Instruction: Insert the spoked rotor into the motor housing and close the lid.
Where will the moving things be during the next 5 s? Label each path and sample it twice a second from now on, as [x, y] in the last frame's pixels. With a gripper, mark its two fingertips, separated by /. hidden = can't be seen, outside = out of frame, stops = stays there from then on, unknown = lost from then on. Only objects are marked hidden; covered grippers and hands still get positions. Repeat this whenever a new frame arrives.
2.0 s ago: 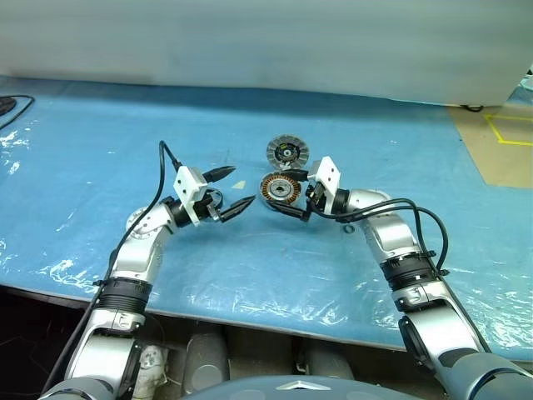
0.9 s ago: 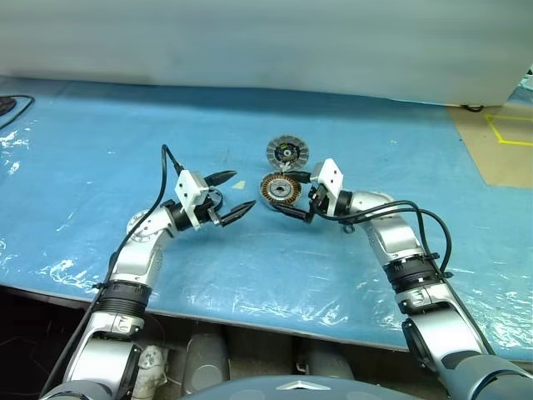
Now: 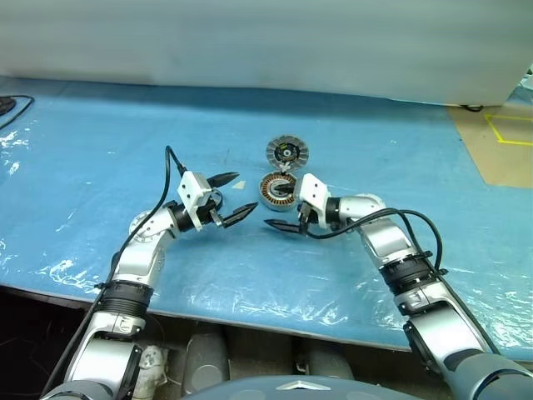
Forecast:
motor housing with copper coils: [280, 191] [280, 191] [281, 192] [281, 192] [278, 198] [266, 222] [266, 226] stops
round gray motor lid: [287, 152] [287, 152] [294, 155] [292, 154] [286, 158] [271, 181] [269, 186] stops
left gripper: [240, 173]/[258, 202] [240, 174]/[258, 203] [240, 175]/[258, 204] [239, 176]/[258, 206] [237, 182]/[255, 214] [236, 204]/[252, 238] [244, 206]/[259, 240] [258, 210]/[270, 246] [261, 212]/[274, 247] [259, 212]/[271, 247] [254, 212]/[265, 247]
right gripper: [274, 188]/[264, 221] [272, 199]/[268, 212] [273, 202]/[272, 208] [273, 202]/[271, 208] [271, 208]/[270, 214] [263, 231]/[262, 240] [275, 219]/[273, 240] [326, 207]/[316, 222] [352, 216]/[336, 236] [353, 221]/[339, 238] [347, 224]/[340, 232]

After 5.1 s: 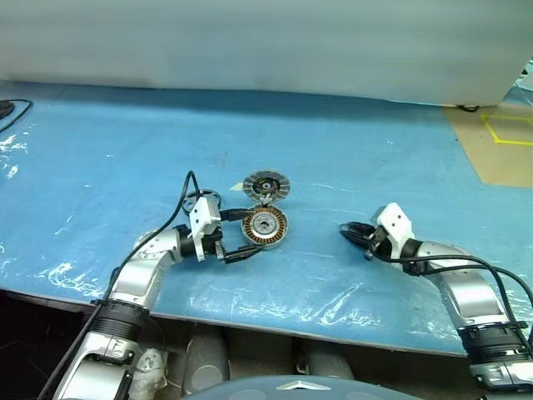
small dark ring: [345, 227] [285, 217] [266, 222] [265, 223] [265, 223] hidden hidden hidden [268, 223] stops
left gripper: [253, 212]/[264, 247] [237, 212]/[252, 244] [231, 214]/[247, 245] [230, 214]/[247, 244] [228, 211]/[246, 242] [228, 210]/[246, 241] [228, 210]/[246, 240] [216, 198]/[232, 223] [197, 177]/[209, 193] [195, 173]/[203, 187] [197, 182]/[202, 197]
right gripper: [346, 224]/[340, 231] [284, 211]/[281, 223] [269, 216]/[266, 227] [266, 215]/[264, 230] [267, 204]/[264, 218] [260, 216]/[260, 221] [256, 218]/[256, 222] [257, 215]/[257, 219] stops

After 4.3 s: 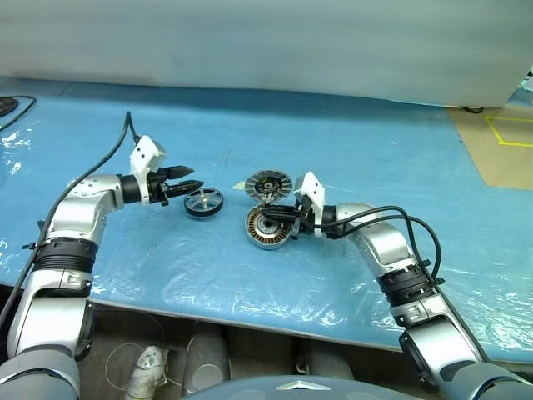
spoked metal rotor: [203, 202] [203, 202] [203, 202] [202, 205] [200, 210] [213, 213] [247, 216] [262, 217] [263, 219] [264, 223] [274, 231]
left gripper: [194, 170]/[204, 182] [196, 178]/[203, 193] [198, 187]/[201, 203] [200, 193]/[199, 210] [202, 202]/[195, 217] [214, 205]/[206, 221] [243, 206]/[239, 222] [256, 207]/[255, 222] [258, 208]/[256, 223] [260, 212]/[258, 226] [264, 211]/[263, 219]
right gripper: [260, 209]/[260, 213] [258, 211]/[258, 215] [257, 212]/[257, 216] [256, 213]/[256, 217] [255, 213]/[255, 217] [264, 210]/[264, 214] [288, 202]/[288, 206] [298, 199]/[297, 202] stops

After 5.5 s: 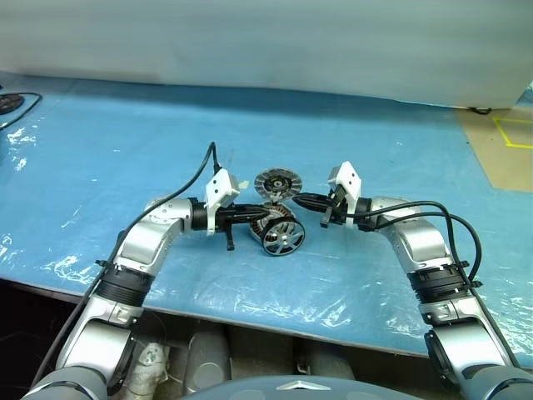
round gray motor lid: [277, 183] [277, 183] [277, 183] [277, 183] [275, 182] [274, 181] [274, 182] [270, 181] [266, 180] [257, 182] [269, 183]
spoked metal rotor: [282, 237] [282, 237] [282, 237] [281, 228] [274, 188] [274, 202] [272, 217] [271, 216] [270, 215] [261, 217] [270, 217]
left gripper: [269, 210]/[269, 214] [270, 199]/[271, 206] [279, 208]/[284, 226] [278, 214]/[281, 221] [262, 178]/[267, 182] [266, 191]/[271, 193] [264, 205]/[269, 208] [264, 207]/[269, 211] [265, 210]/[270, 213] [260, 213]/[265, 216] [266, 206]/[271, 209]
right gripper: [293, 196]/[292, 199] [301, 192]/[301, 196] [305, 195]/[304, 198] [305, 195]/[304, 199] [303, 193]/[302, 196] [301, 195]/[300, 198] [301, 198]/[300, 201] [300, 199]/[299, 203] [299, 201]/[298, 204] stops

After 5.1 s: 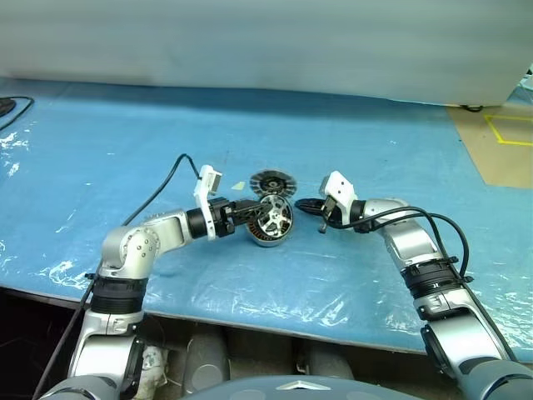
round gray motor lid: [273, 183] [274, 185] [273, 185] [274, 185] [273, 184] [275, 184] [278, 185] [285, 194] [279, 219] stops
left gripper: [267, 204]/[272, 208] [252, 221]/[258, 226] [247, 216]/[258, 224] [267, 217]/[269, 221] [274, 215]/[275, 219] [260, 173]/[261, 176] [264, 127]/[265, 131] [301, 178]/[303, 182] [282, 220]/[283, 225] [268, 192]/[270, 196] [237, 229]/[239, 232]
right gripper: [296, 202]/[295, 205] [295, 202]/[294, 205] [296, 200]/[296, 204] [299, 197]/[298, 201] [304, 220]/[303, 224] [301, 224]/[300, 227] [296, 226]/[295, 229] [305, 227]/[304, 231] [308, 197]/[306, 202] [278, 194]/[270, 210] [272, 198]/[262, 226]

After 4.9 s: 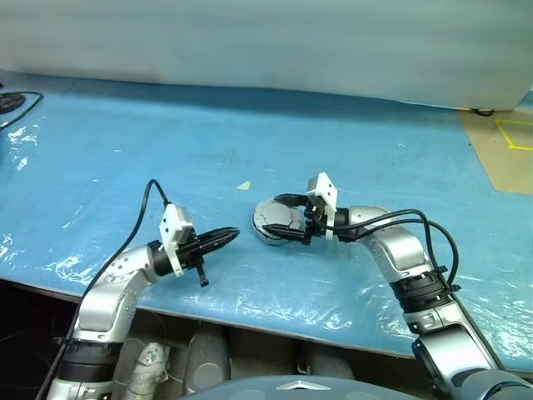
motor housing with copper coils: [274, 223] [269, 223] [262, 223] stops
round gray motor lid: [277, 218] [274, 217] [267, 218] [260, 219] [259, 220] [261, 218] stops
left gripper: [238, 229]/[240, 233] [232, 229]/[233, 232] [226, 234]/[227, 237] [227, 240]/[228, 243] [228, 239]/[229, 242] [229, 238]/[231, 241] [231, 240]/[232, 243] [231, 235]/[232, 238] [232, 217]/[234, 220] [241, 216]/[242, 219] [246, 216]/[247, 219]
right gripper: [273, 198]/[262, 227] [268, 199]/[259, 224] [261, 199]/[251, 224] [254, 200]/[243, 223] [253, 200]/[243, 224] [254, 199]/[244, 223] [253, 198]/[242, 222] [252, 198]/[243, 223] [253, 197]/[243, 224] [254, 195]/[243, 222] [256, 193]/[242, 223]

